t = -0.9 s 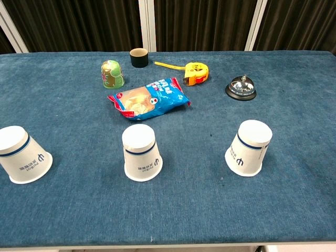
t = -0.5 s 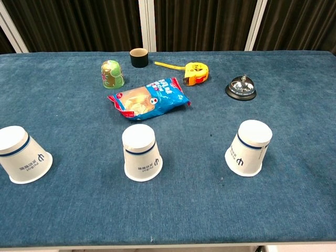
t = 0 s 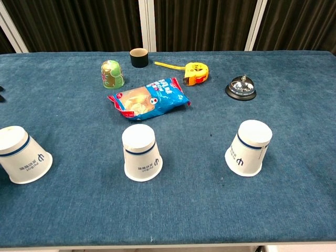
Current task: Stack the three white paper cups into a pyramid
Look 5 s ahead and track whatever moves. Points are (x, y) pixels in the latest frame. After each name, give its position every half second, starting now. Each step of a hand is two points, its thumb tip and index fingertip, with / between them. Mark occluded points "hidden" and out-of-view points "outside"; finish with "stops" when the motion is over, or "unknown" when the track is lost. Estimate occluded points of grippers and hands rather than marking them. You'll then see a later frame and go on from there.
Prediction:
white paper cup with blue stripe: (23, 155) (23, 155) (23, 155) (36, 146) (75, 147) (103, 150) (111, 153) stops
white paper cup with blue stripe: (142, 153) (142, 153) (142, 153) (142, 153) (142, 153) (145, 153) (151, 153) stops
white paper cup with blue stripe: (248, 148) (248, 148) (248, 148) (248, 148) (248, 148) (248, 148) (248, 148) (248, 148) (248, 148) (247, 143) (206, 101)
left robot hand: (0, 144)/(5, 101) (0, 155)/(20, 117) (0, 161)/(20, 129) (15, 151)/(31, 119) (57, 152)/(71, 120) (88, 155)/(100, 123) (91, 158)/(107, 124) (54, 142)/(73, 104) (20, 131)/(38, 94) (10, 128)/(28, 91) (2, 132)/(11, 95)
right robot hand: outside outside outside outside outside outside outside (292, 161)/(246, 109) (278, 155)/(241, 117) (265, 145)/(239, 120) (227, 99)/(194, 68)

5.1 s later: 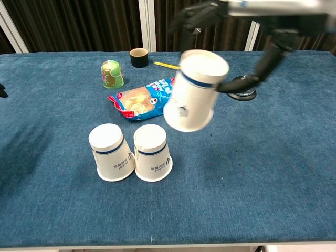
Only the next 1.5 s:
white paper cup with blue stripe: (195, 90) (131, 106) (121, 114) (120, 117)
right robot hand: (217, 88)/(183, 56) (144, 101)/(114, 74) (131, 108)/(101, 86) (149, 83)/(103, 41)

